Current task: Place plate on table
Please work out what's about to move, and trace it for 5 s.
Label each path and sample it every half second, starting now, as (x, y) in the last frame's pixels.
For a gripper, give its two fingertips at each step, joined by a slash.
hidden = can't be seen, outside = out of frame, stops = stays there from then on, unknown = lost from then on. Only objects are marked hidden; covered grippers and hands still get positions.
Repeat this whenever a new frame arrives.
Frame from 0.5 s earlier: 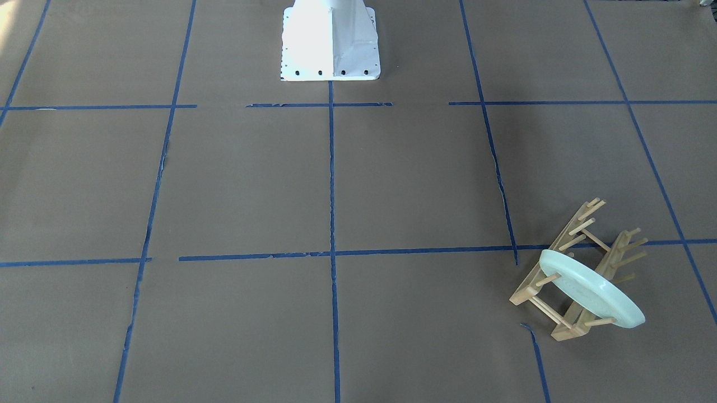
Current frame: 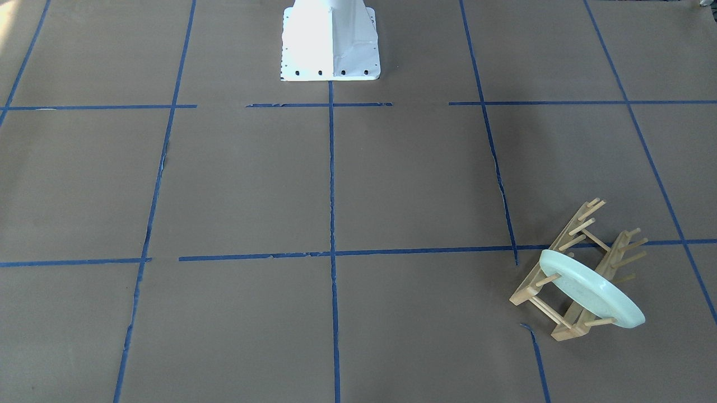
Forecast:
light blue plate: (592, 289) (592, 289) (592, 289) (592, 289) (592, 289) (594, 287) (597, 285) (583, 279) (548, 268) (514, 256) (464, 203)
black robot gripper: outside outside outside outside (648, 301)/(633, 271) (638, 299)/(628, 277) (627, 298)/(623, 284) (602, 292)/(601, 283) (560, 282)/(559, 274) (518, 272)/(517, 265) (452, 214)/(450, 214)

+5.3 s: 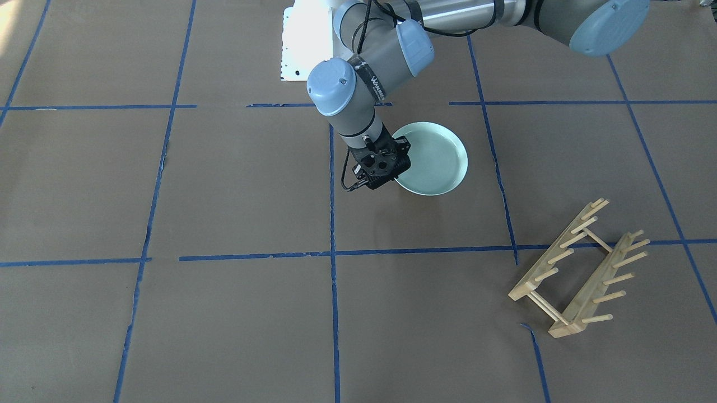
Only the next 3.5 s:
light blue plate: (429, 159) (424, 161) (419, 163) stops
black robot gripper: (404, 166)/(401, 171) (411, 167)/(404, 169) (418, 169)/(408, 167) (423, 170)/(410, 166) outside outside outside outside

